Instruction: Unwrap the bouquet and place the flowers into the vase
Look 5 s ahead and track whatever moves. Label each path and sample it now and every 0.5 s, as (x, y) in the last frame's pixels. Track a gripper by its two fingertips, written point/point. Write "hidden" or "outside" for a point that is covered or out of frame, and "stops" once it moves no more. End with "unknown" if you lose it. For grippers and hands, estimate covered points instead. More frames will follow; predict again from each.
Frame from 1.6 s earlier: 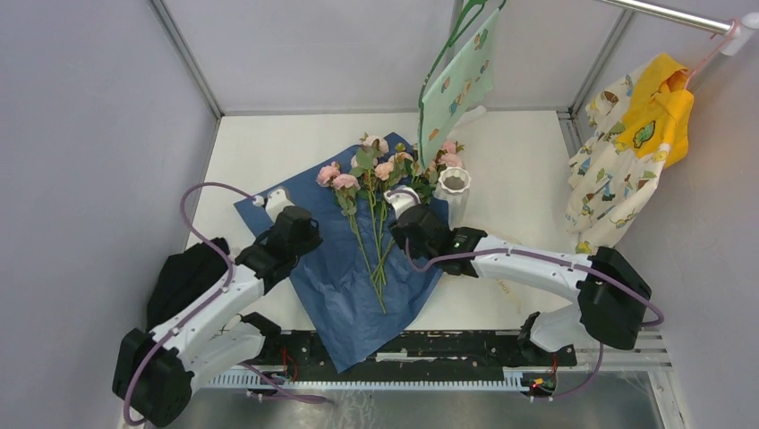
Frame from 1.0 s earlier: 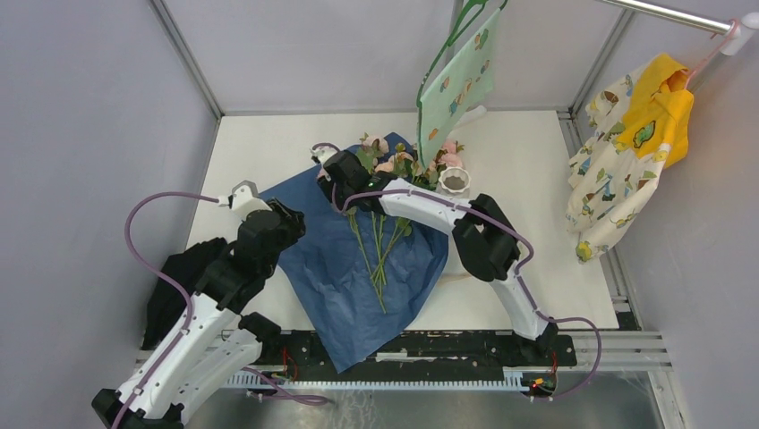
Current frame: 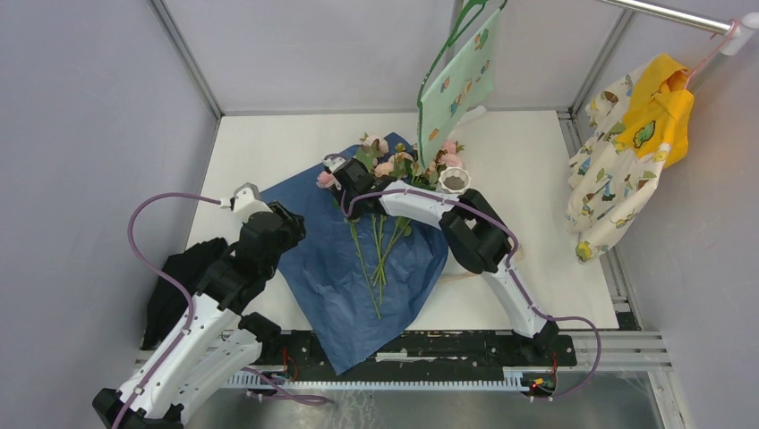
pink rose stem with two blooms: (349, 226) (351, 223) (360, 230) (380, 253) (382, 263) (378, 269) (375, 276) (372, 276) (359, 258) (396, 187) (439, 113)
robot's left gripper: (288, 224)/(300, 217) (285, 226)/(297, 218) (278, 224)/(290, 216) (277, 225)/(289, 217) (277, 226)/(289, 219) (276, 227)/(289, 219) (275, 228)/(288, 220) (274, 229)/(288, 220) (267, 227)/(281, 217) (262, 226)/(276, 216) (278, 224)/(292, 215)
robot's right gripper: (346, 215)/(352, 211) (346, 213)/(346, 213) (342, 176)/(343, 175) (369, 228)/(369, 227) (370, 246)/(375, 240) (368, 257)/(378, 243) (365, 268)/(375, 252) (361, 269)/(362, 266) (350, 254)/(352, 251) (369, 152)/(373, 149) (458, 82)/(464, 81)

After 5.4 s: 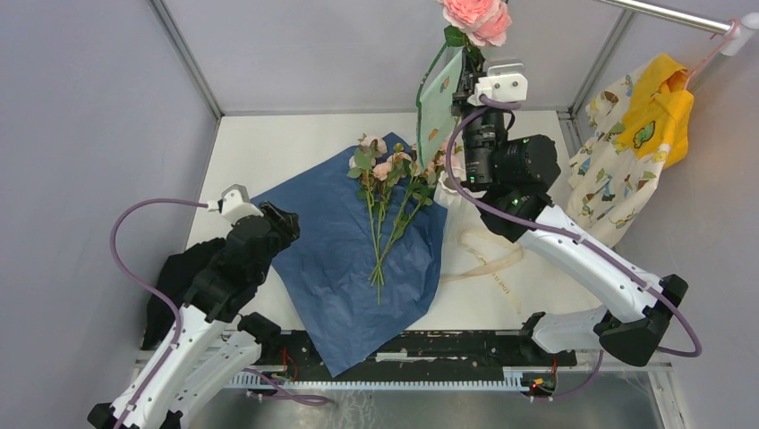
pink rose stem with two blooms: (471, 57) (468, 74) (466, 98) (466, 114) stops
robot's left gripper: (281, 223)/(295, 215) (287, 223)/(301, 215) (292, 222)/(306, 214) (303, 222)/(317, 215) (315, 221)/(330, 214) (346, 195)/(360, 189) (365, 187)/(377, 183) (357, 178)/(366, 175) (353, 180)/(361, 179) (354, 179)/(363, 177) (359, 178)/(359, 178)
robot's right gripper: (469, 44)/(475, 43) (474, 69)/(479, 68) (464, 115)/(469, 114) (456, 140)/(489, 136) (473, 144)/(518, 140) (466, 173)/(501, 164) (451, 209)/(482, 198) (450, 212)/(480, 201) stops

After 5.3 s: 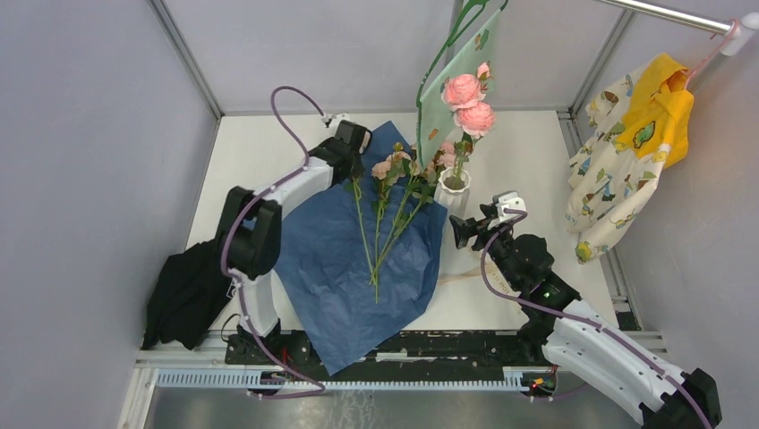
pale pink rose stem with cream bud: (359, 193) (386, 146) (413, 98) (437, 71) (459, 60) (465, 63) (461, 72) (461, 87) (463, 104) (465, 122) (468, 140)
robot's left gripper: (351, 168)/(351, 168) (321, 100)/(321, 100) (387, 82)/(387, 82) (444, 54)/(444, 54) (469, 30)/(469, 30) (473, 47)/(473, 47) (469, 62)/(469, 62) (465, 92)/(465, 92) (471, 124)/(476, 130) (459, 140)/(468, 147) (438, 141)/(464, 153)
robot's right gripper: (449, 216)/(478, 205) (456, 214)/(485, 204) (468, 214)/(499, 204) (476, 214)/(508, 206) (479, 214)/(513, 206) (479, 214)/(513, 206) (478, 216)/(511, 208) (478, 216)/(511, 208) (477, 217)/(510, 209) stops

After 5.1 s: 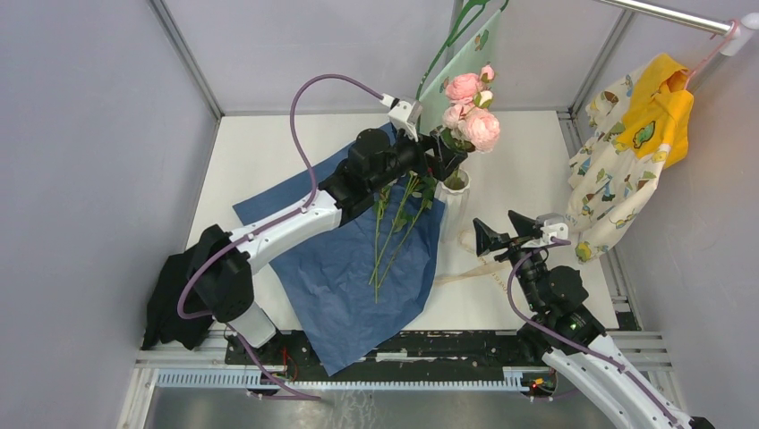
pale pink rose stem with cream bud: (468, 145) (467, 147) (452, 156) (459, 160) (474, 163) (488, 166) stops
pink rose stem with pink bud: (426, 197) (426, 197) (426, 197) (426, 197) (426, 197) (426, 197) (426, 197) (425, 195) (415, 190) stops
small peach flower stems: (394, 204) (394, 204) (394, 204) (394, 204) (394, 204) (394, 204) (394, 203) (380, 205) (316, 223) (301, 241) (298, 249)
robot's left gripper: (438, 141)/(465, 153) (438, 143)/(467, 155) (392, 158)/(425, 168) (329, 169)/(364, 171) (287, 173)/(324, 166) (272, 186)/(308, 176) (247, 193)/(281, 178) (262, 193)/(296, 179) (251, 194)/(285, 180) (251, 196)/(285, 181) (259, 195)/(293, 181)
robot's right gripper: (472, 219)/(505, 210) (471, 220)/(505, 211) (466, 220)/(500, 210) (435, 219)/(461, 200) (353, 263)/(372, 234) (344, 248)/(365, 228) (380, 239)/(404, 226) (385, 236)/(389, 234) (348, 251)/(350, 250) (349, 259)/(367, 243) (377, 245)/(392, 237)

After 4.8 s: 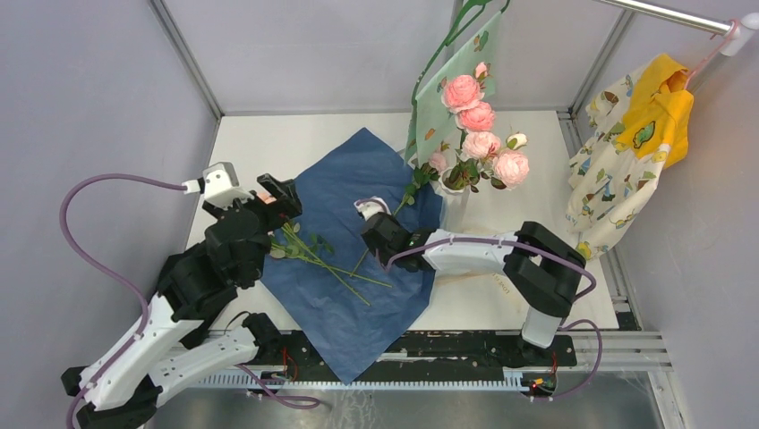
pink rose stem with pink bud: (410, 191) (410, 191) (410, 191) (393, 182) (360, 196) (326, 218) (325, 219) (325, 216) (327, 207) (339, 170) (432, 93)
robot's right gripper: (379, 252)/(394, 243) (368, 235)/(383, 230) (369, 238)/(382, 234) (370, 237)/(371, 237) (368, 249)/(369, 249) (359, 259)/(368, 250) (327, 231)/(336, 222) (332, 228)/(339, 221) (335, 226)/(336, 226) (358, 188)/(358, 188) (439, 135)/(441, 135)

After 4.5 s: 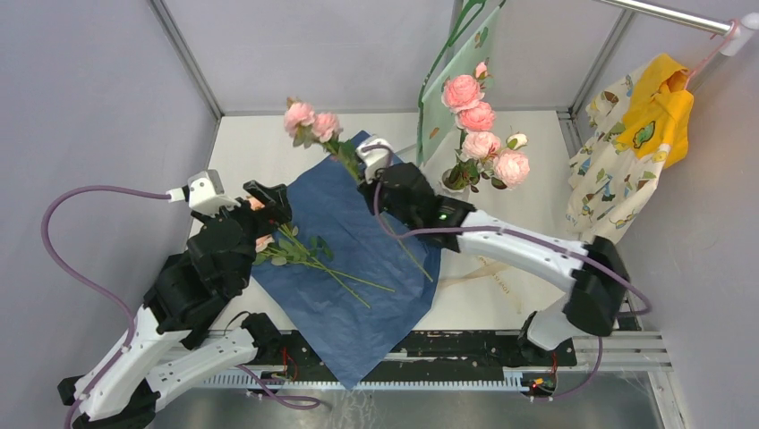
pale pink rose stem with cream bud: (490, 166) (490, 166) (490, 166) (491, 163) (494, 153) (495, 143) stops
pink rose stem with pink bud: (342, 162) (439, 87) (451, 57) (454, 59) (458, 77) (457, 105) (448, 132) (441, 152) stops
robot's left gripper: (250, 199)/(283, 185) (256, 198)/(290, 184) (262, 196)/(296, 182) (269, 193)/(303, 180) (276, 192)/(311, 179) (282, 190)/(316, 179) (282, 190)/(317, 179) (287, 189)/(322, 178) (274, 189)/(309, 176) (232, 194)/(266, 174) (210, 207)/(243, 185)
robot's right gripper: (360, 185)/(361, 184) (441, 134)/(442, 134) (450, 100)/(451, 99) (456, 77)/(457, 76) (455, 121)/(457, 121) (447, 155)/(456, 152) (441, 168)/(470, 160) (445, 177)/(482, 165) (407, 224)/(432, 193) (333, 291)/(347, 253) (289, 267)/(305, 241)

